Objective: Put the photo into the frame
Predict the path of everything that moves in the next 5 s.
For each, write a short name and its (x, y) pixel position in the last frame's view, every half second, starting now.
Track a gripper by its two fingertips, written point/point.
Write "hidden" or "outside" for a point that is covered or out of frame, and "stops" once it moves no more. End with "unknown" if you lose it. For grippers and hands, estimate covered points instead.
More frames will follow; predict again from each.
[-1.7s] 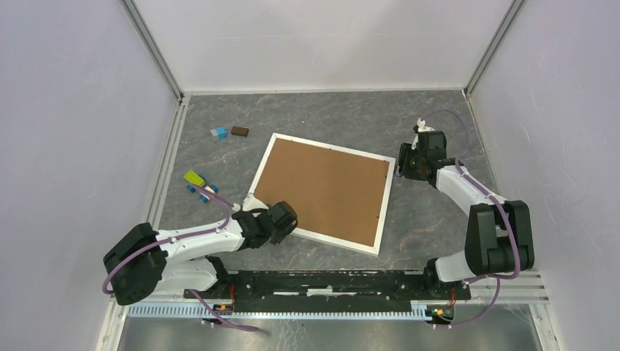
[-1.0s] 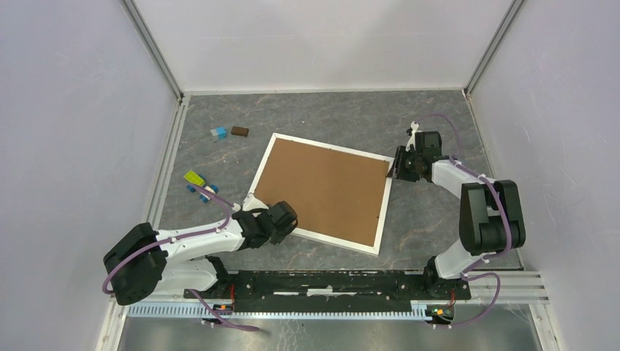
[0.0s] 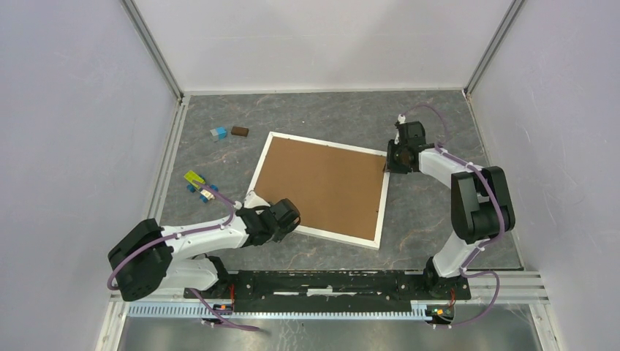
white picture frame with brown backing: (321, 187) (323, 187) (330, 197) (330, 195) (328, 191) (328, 191) (326, 188) (323, 184) stops
robot's left gripper: (286, 228)/(291, 222) (286, 227)/(291, 222) (279, 219)/(287, 217) (272, 194)/(280, 195) (270, 208)/(295, 205) (283, 233)/(300, 227) (283, 216)/(288, 214) (278, 210)/(283, 209) stops
robot's right gripper: (385, 171)/(390, 171) (382, 172)/(391, 171) (392, 179)/(408, 178) (393, 188)/(408, 187) (392, 189)/(407, 187) (389, 191)/(404, 190) (389, 191)/(404, 189) (392, 202)/(400, 201) stops

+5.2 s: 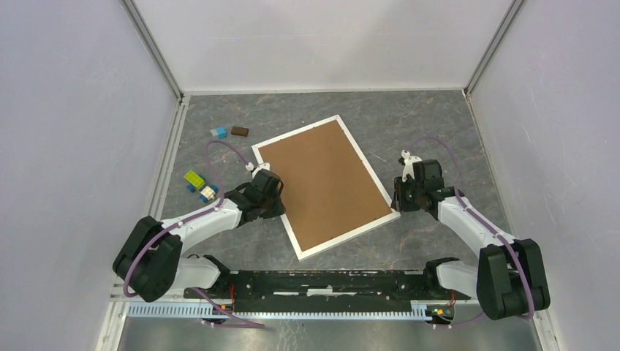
robot's right gripper: (391, 205)/(397, 204) (386, 205)/(392, 204) (387, 201)/(393, 200) (391, 204)/(397, 203) (390, 207)/(397, 206) (387, 209)/(396, 207) (380, 205)/(393, 201) (368, 211)/(382, 207) (368, 183)/(381, 181) (364, 158)/(370, 157) (367, 160)/(371, 159)

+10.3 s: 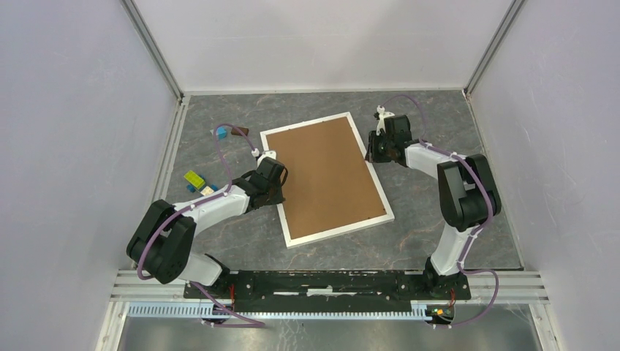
robot's left gripper: (277, 198)/(281, 197) (277, 197)/(281, 197) (277, 197)/(281, 197) (277, 197)/(281, 197) (277, 197)/(281, 197) (277, 197)/(281, 197) (277, 197)/(281, 197) (269, 204)/(291, 202) (277, 201)/(299, 198) (281, 203)/(286, 202) (283, 201)/(286, 201)
robot's right gripper: (366, 158)/(371, 158) (363, 154)/(369, 153) (362, 154)/(369, 152) (361, 155)/(368, 152) (360, 155)/(367, 151) (359, 157)/(365, 152) (352, 162)/(361, 154) (372, 174)/(395, 172) (361, 197)/(380, 195) (370, 162)/(390, 162) (375, 134)/(381, 134)

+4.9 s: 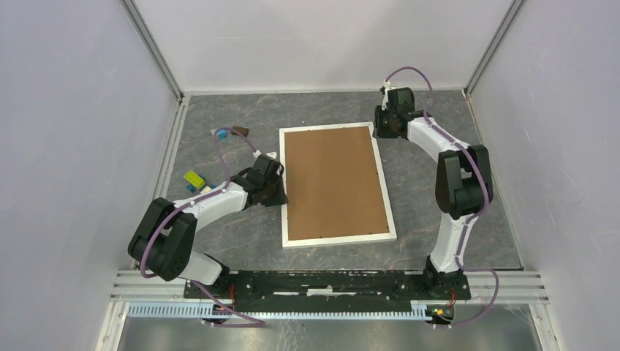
robot's right gripper: (375, 134)/(381, 134) (376, 136)/(382, 136) (373, 138)/(379, 138) (375, 137)/(381, 137) (377, 134)/(383, 135) (374, 137)/(379, 137) (373, 137)/(380, 137) (367, 133)/(377, 133) (359, 129)/(369, 126) (356, 130)/(364, 123) (345, 145)/(360, 136)

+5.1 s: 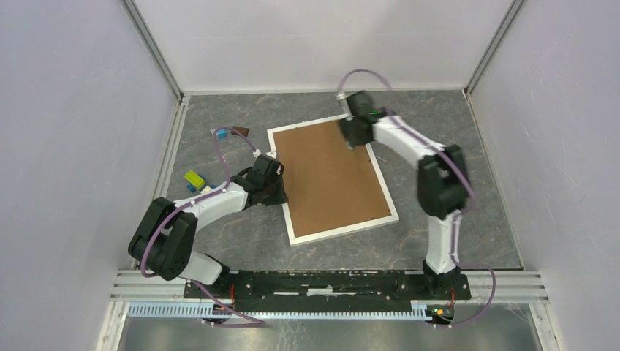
white picture frame with brown backing: (328, 176) (330, 176) (339, 176) (346, 175) (347, 175) (344, 178) (333, 185) (325, 191) stops
robot's left gripper: (283, 200)/(286, 200) (280, 202)/(300, 196) (288, 166)/(309, 160) (268, 171)/(293, 165) (291, 217)/(311, 205) (301, 214)/(306, 211) (260, 210)/(264, 209) stops
robot's right gripper: (355, 145)/(372, 137) (372, 182)/(386, 182) (359, 222)/(374, 218) (376, 165)/(401, 163) (405, 132)/(425, 137) (399, 137)/(417, 141) (390, 163)/(410, 164) (392, 186)/(404, 184) (394, 184)/(400, 183) (390, 184)/(396, 183) (388, 185)/(393, 184)

